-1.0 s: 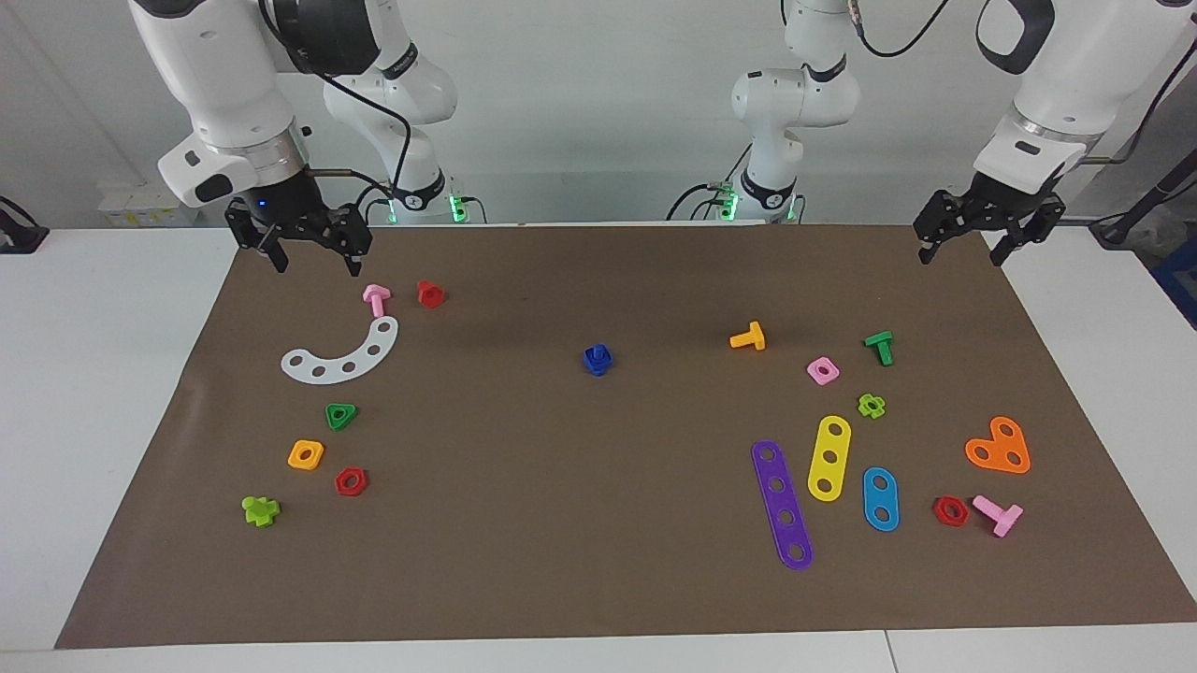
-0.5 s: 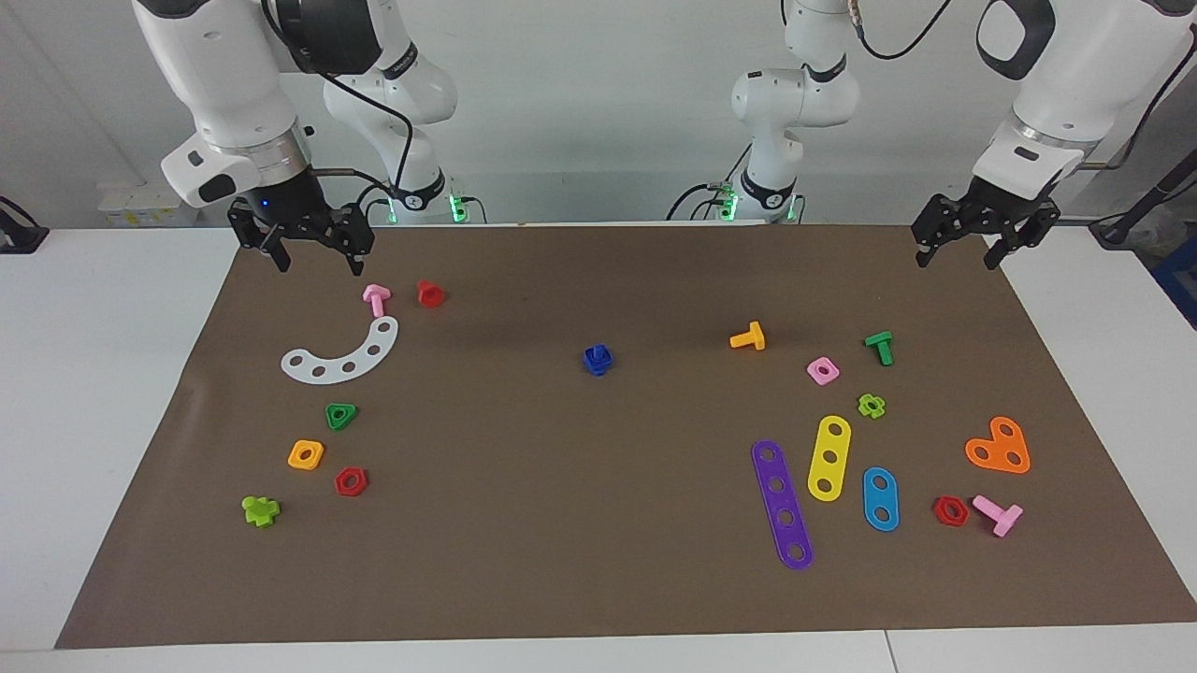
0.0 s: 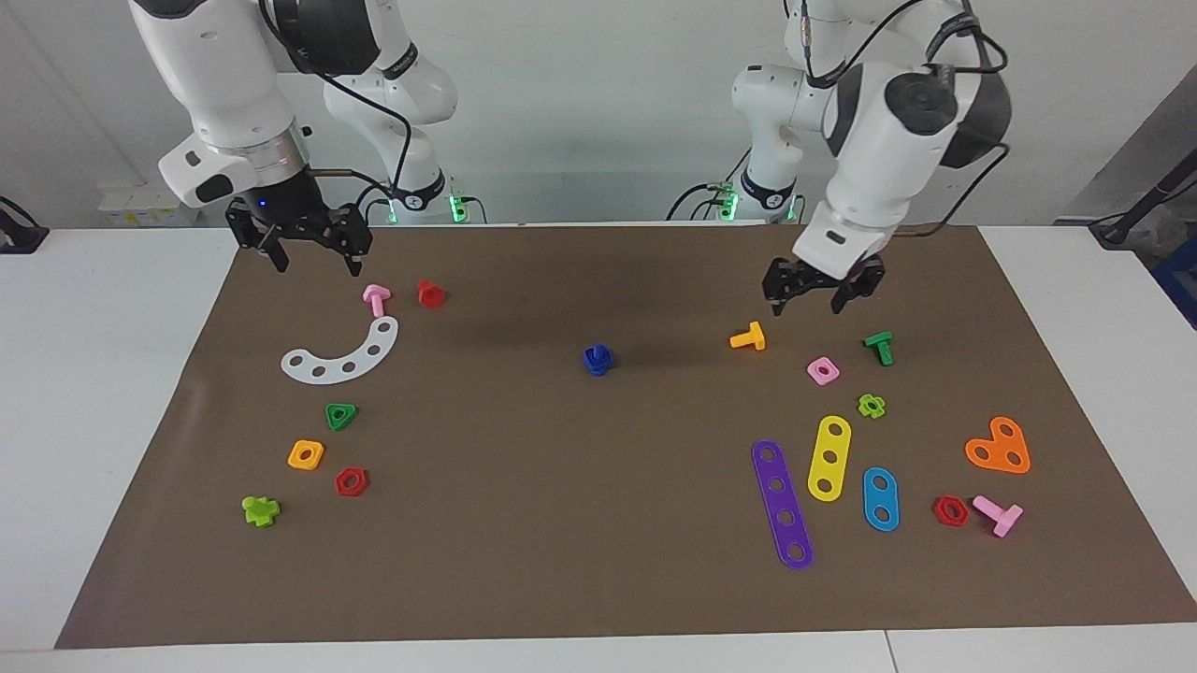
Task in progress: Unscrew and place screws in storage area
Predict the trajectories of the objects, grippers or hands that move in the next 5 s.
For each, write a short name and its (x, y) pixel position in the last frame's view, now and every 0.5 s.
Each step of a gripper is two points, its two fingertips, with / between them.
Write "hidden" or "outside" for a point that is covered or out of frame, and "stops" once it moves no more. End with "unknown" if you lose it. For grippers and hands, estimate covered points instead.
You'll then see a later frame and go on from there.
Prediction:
blue square nut: (598, 357) (598, 357) (598, 357) (598, 357) (598, 357) (597, 356) (592, 352) (647, 362) (728, 373) (771, 393) (774, 395)
robot's left gripper: (780, 311)/(834, 308) (663, 336)/(711, 330) (598, 366)/(640, 360) (588, 369)/(632, 363) (575, 360)/(611, 355) (583, 361)/(606, 358) (578, 355)/(600, 351) (629, 364)/(651, 356) (721, 371)/(746, 367) (759, 391)/(783, 392) (764, 391)/(791, 393)
robot's right gripper: (286, 266)/(354, 271) (286, 266)/(354, 271) (286, 266)/(354, 271) (286, 266)/(354, 270) (286, 266)/(354, 270) (286, 266)/(354, 270) (285, 266)/(353, 271) (301, 284)/(368, 287) (409, 313)/(470, 311) (534, 352)/(586, 348) (567, 360)/(610, 356)

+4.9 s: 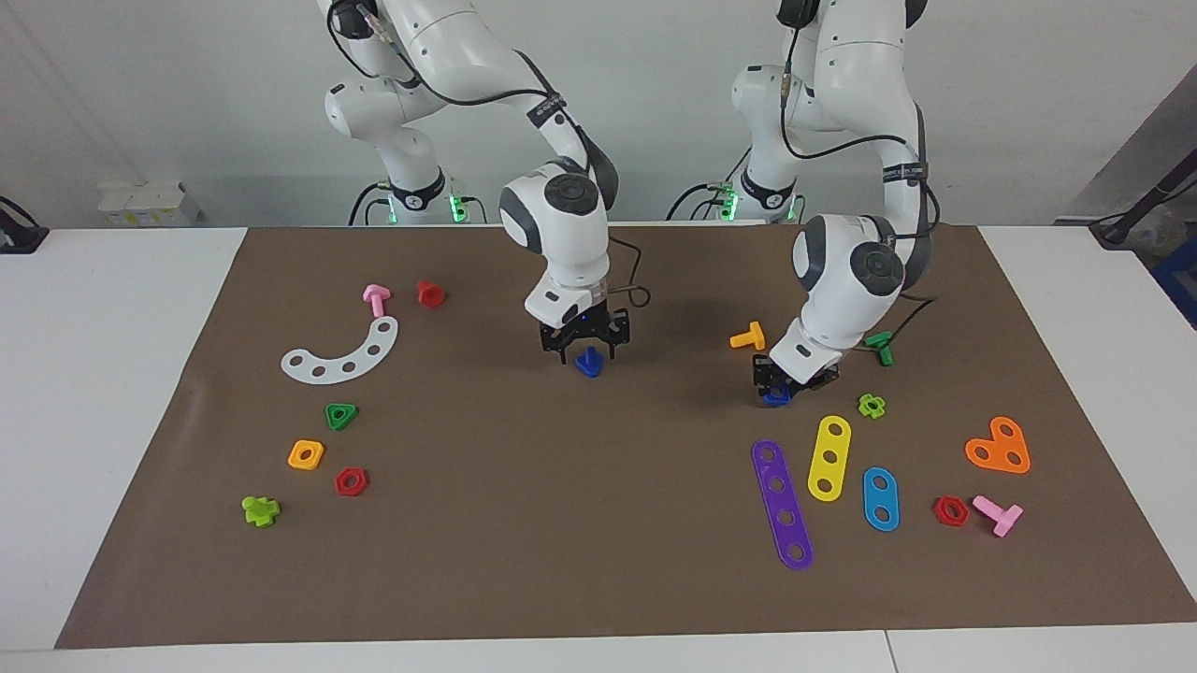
blue screw: (589, 363) (589, 363) (587, 364) (535, 375) (476, 389) (418, 405) (408, 408) stops
robot's left gripper: (764, 391)/(789, 393) (769, 371)/(821, 376) (878, 286)/(934, 293) (925, 243)/(984, 242) (915, 268)/(977, 265) (909, 270)/(970, 268) (913, 268)/(974, 267) (933, 255)/(997, 253) (948, 263)/(1013, 260) (940, 264)/(1006, 261) (931, 266)/(997, 265)
robot's right gripper: (565, 361)/(610, 357) (571, 357)/(608, 353) (584, 358)/(593, 357) (537, 366)/(547, 365) (458, 392)/(468, 391) (404, 403)/(414, 401) (353, 382)/(402, 379) (293, 325)/(355, 327) (318, 273)/(387, 274) (324, 257)/(394, 259) (314, 254)/(384, 257)

